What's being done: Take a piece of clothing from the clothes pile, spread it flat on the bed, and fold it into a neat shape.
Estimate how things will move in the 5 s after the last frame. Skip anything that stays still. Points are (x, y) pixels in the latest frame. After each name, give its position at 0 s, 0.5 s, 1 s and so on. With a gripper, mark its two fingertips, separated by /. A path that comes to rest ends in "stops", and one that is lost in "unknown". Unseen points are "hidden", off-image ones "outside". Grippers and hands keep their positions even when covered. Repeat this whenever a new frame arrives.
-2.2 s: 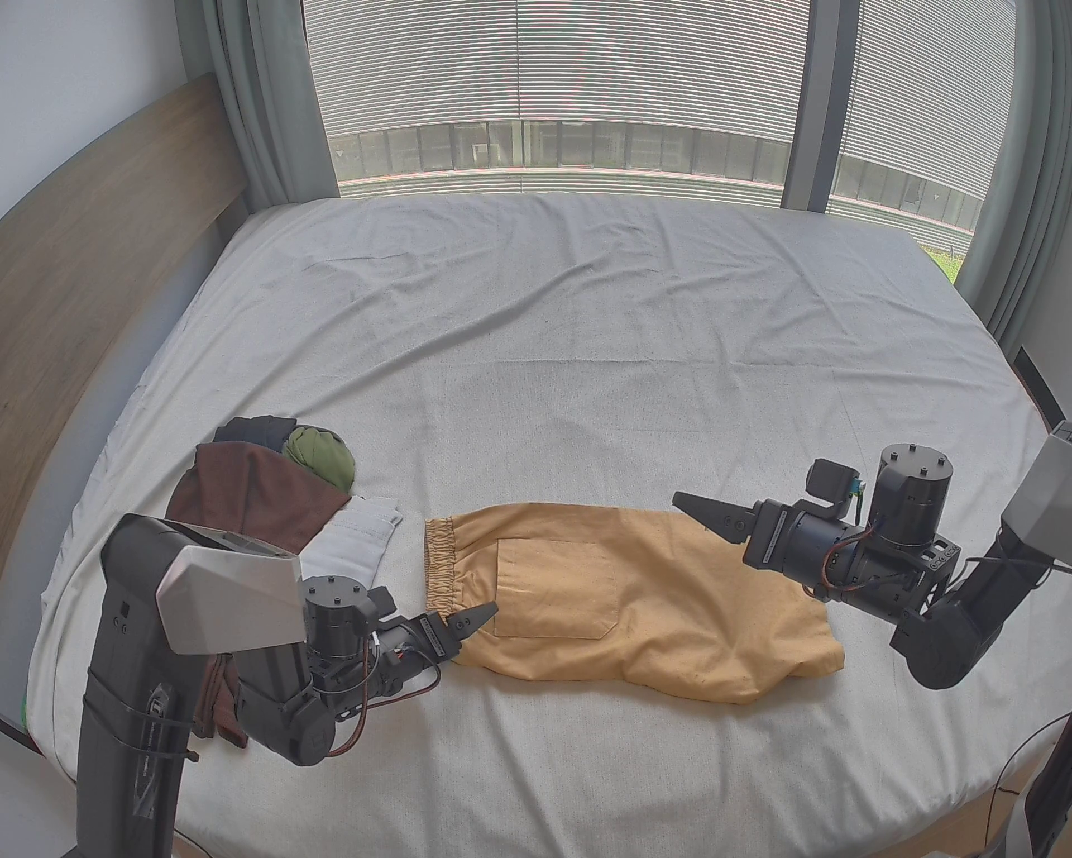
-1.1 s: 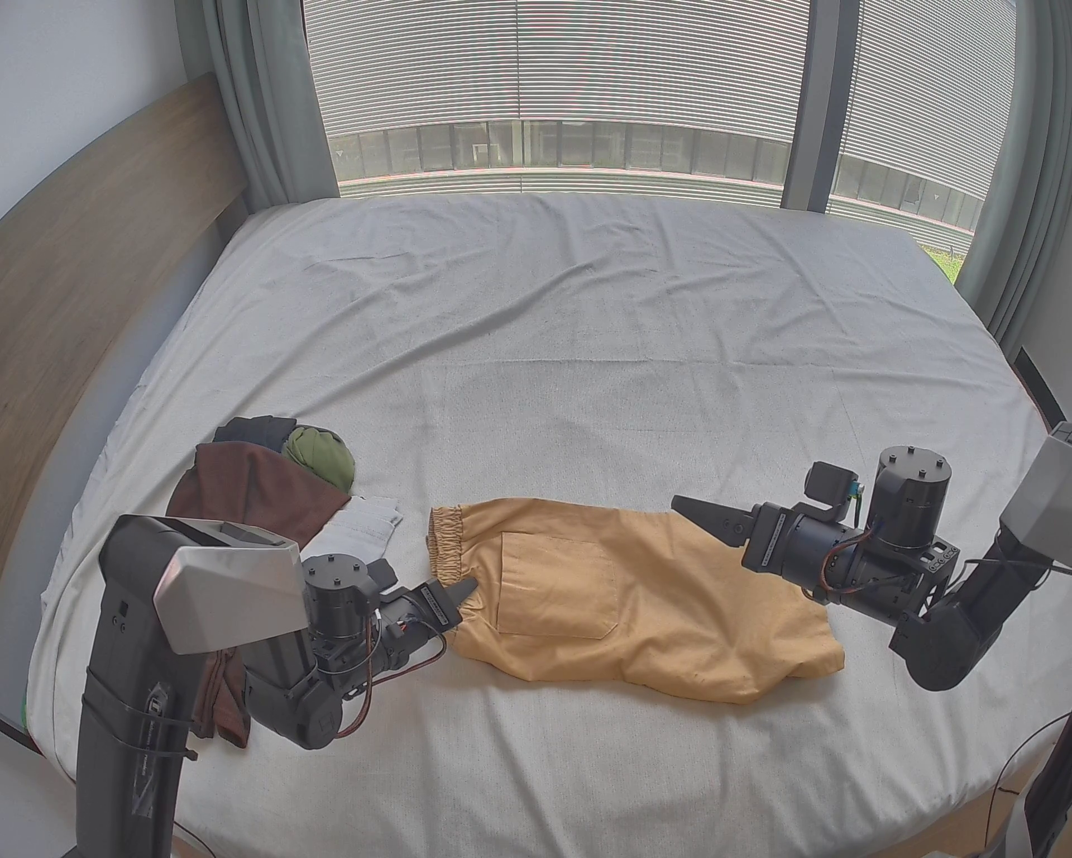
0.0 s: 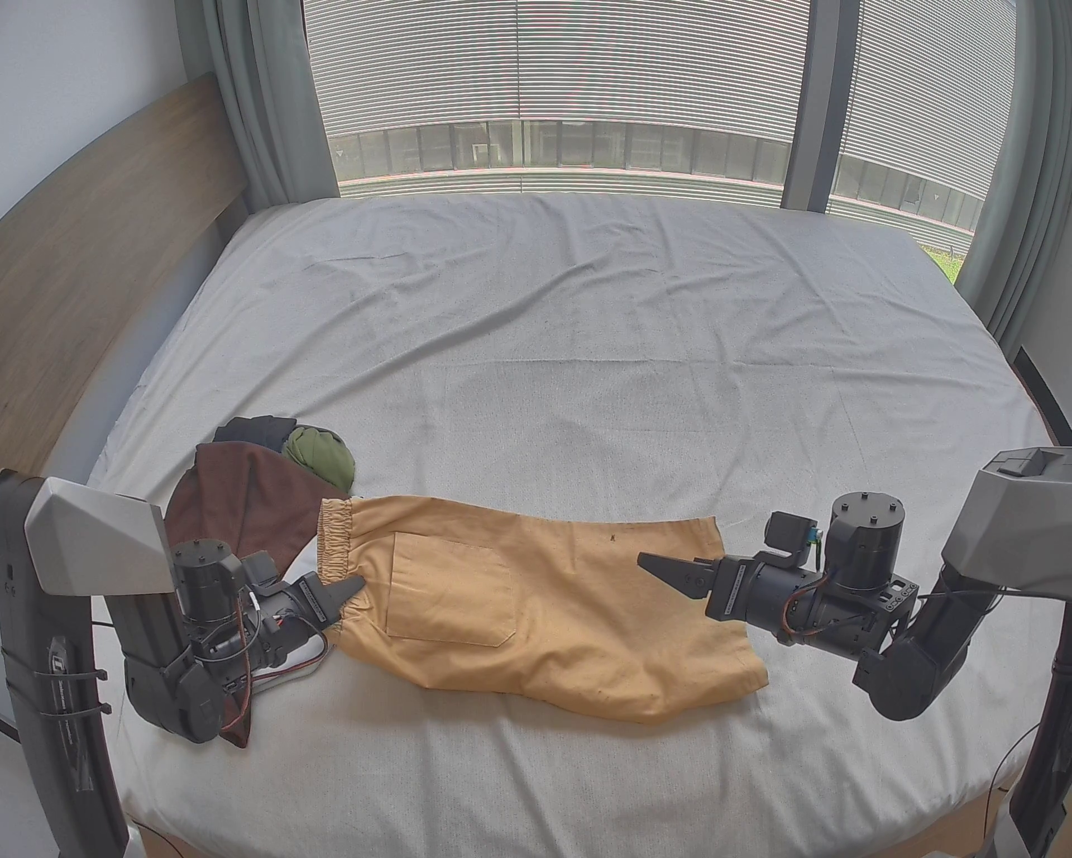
tan shorts: (544, 605) (538, 608) (571, 610) (598, 610) (614, 610) (628, 610) (633, 615) (633, 615) (635, 614) (635, 619) (635, 623)
robot's left gripper: (354, 581)/(360, 578) (361, 577)/(367, 574) (455, 552)/(461, 550) (524, 550)/(531, 549) (588, 543)/(595, 542) (615, 568)/(623, 566) (633, 579)/(640, 578) (635, 580)/(642, 579) (645, 579)/(652, 578) (620, 583)/(680, 576) (551, 594)/(611, 588)
robot's right gripper: (643, 553)/(697, 557) (638, 559)/(692, 563) (644, 552)/(697, 556) (661, 531)/(713, 538) (692, 499)/(740, 511) (701, 487)/(749, 501) (705, 482)/(752, 497) (707, 478)/(754, 493) (707, 478)/(754, 492) (707, 478)/(754, 492) (692, 495)/(741, 508)

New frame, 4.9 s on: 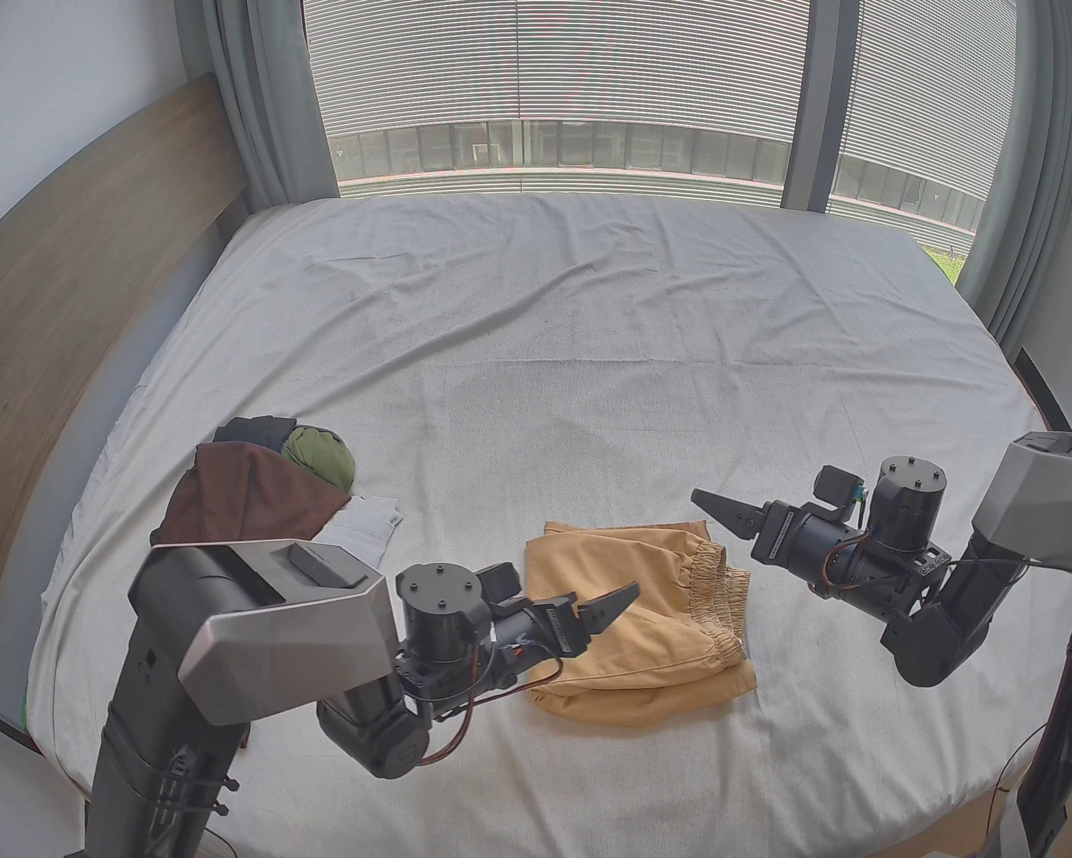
tan shorts: (635, 623) (635, 623) (635, 623) (635, 623) (635, 623) (635, 623) (634, 622) (627, 613) (615, 595) (611, 566) (598, 504)
robot's left gripper: (576, 592)/(636, 586) (449, 591)/(506, 579) (379, 589)/(435, 588) (375, 598)/(431, 596) (377, 602)/(433, 600) (376, 602)/(433, 601) (378, 605)/(434, 605) (374, 594)/(430, 593) (366, 585)/(421, 582) stops
robot's right gripper: (698, 489)/(746, 502) (668, 528)/(719, 536) (667, 576)/(720, 578) (700, 617)/(756, 621) (695, 636)/(751, 641) (665, 654)/(722, 663) (656, 648)/(712, 660) (671, 641)/(681, 643) (652, 584)/(660, 587) (644, 537)/(652, 539) (626, 464)/(635, 469)

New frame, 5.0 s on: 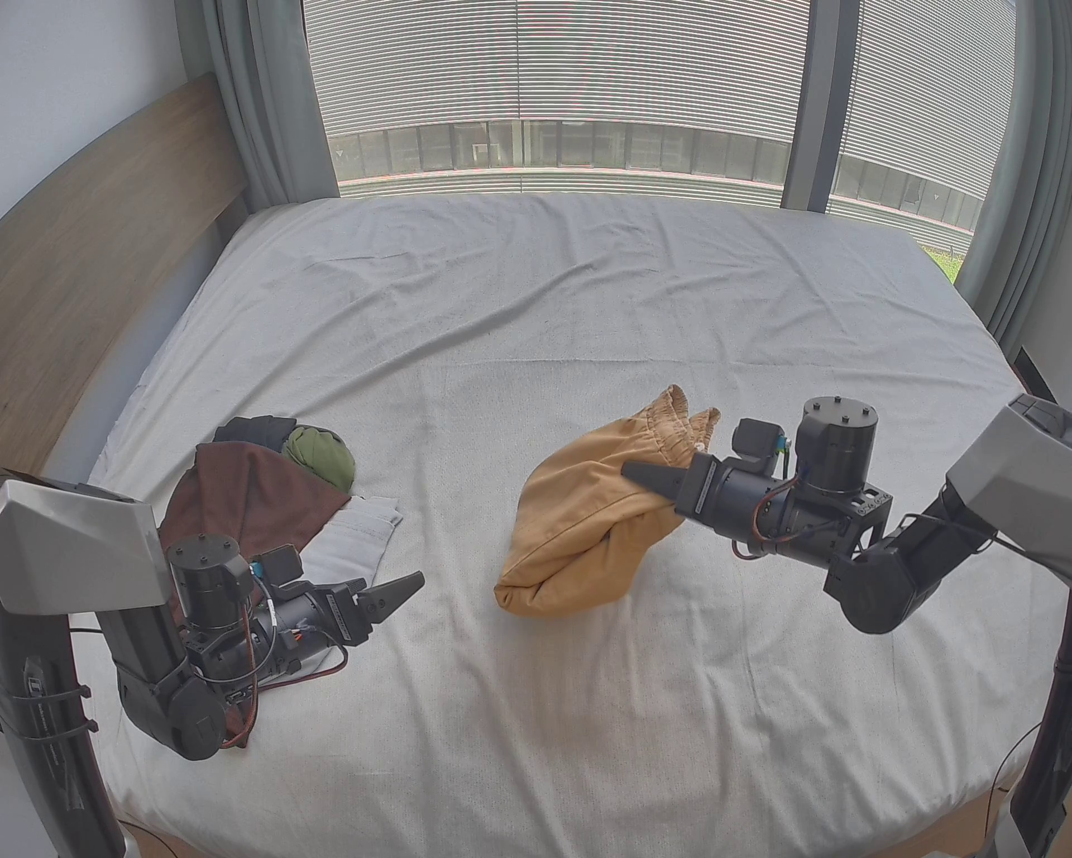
tan shorts: (598, 504) (584, 452) (568, 424) (563, 434) (567, 459) (574, 477) (584, 484) stops
robot's right gripper: (626, 464)/(635, 469) (611, 392)/(620, 398) (593, 369)/(602, 375) (577, 353)/(586, 359) (578, 420)/(587, 424) (619, 481)/(628, 484) (610, 497)/(649, 508) (609, 573)/(665, 579) (555, 512)/(615, 518) (569, 454)/(623, 469) (582, 507)/(634, 519)

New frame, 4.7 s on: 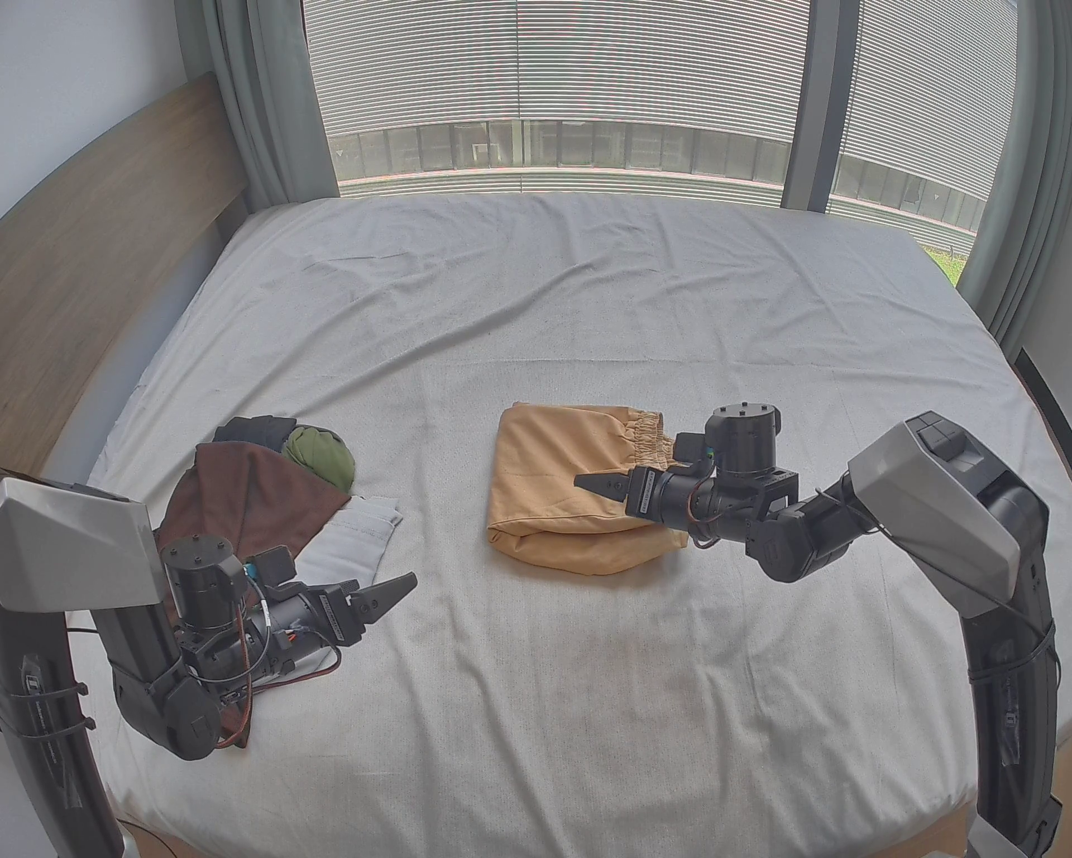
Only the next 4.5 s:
robot's left gripper: (357, 581)/(412, 578) (356, 582)/(411, 578) (351, 566)/(406, 563) (299, 524)/(352, 535) (178, 537)/(219, 569) (132, 696)/(170, 765) (83, 715)/(141, 795) (46, 710)/(116, 750) (47, 718)/(122, 760) (47, 718)/(122, 760)
robot's right gripper: (579, 474)/(631, 489) (582, 520)/(634, 532) (594, 478)/(649, 493) (738, 406)/(792, 418) (989, 459)/(1010, 449) (1040, 664)/(1063, 606) (1038, 687)/outside (1030, 696)/outside (1011, 716)/(1067, 676) (1011, 716)/(1066, 676)

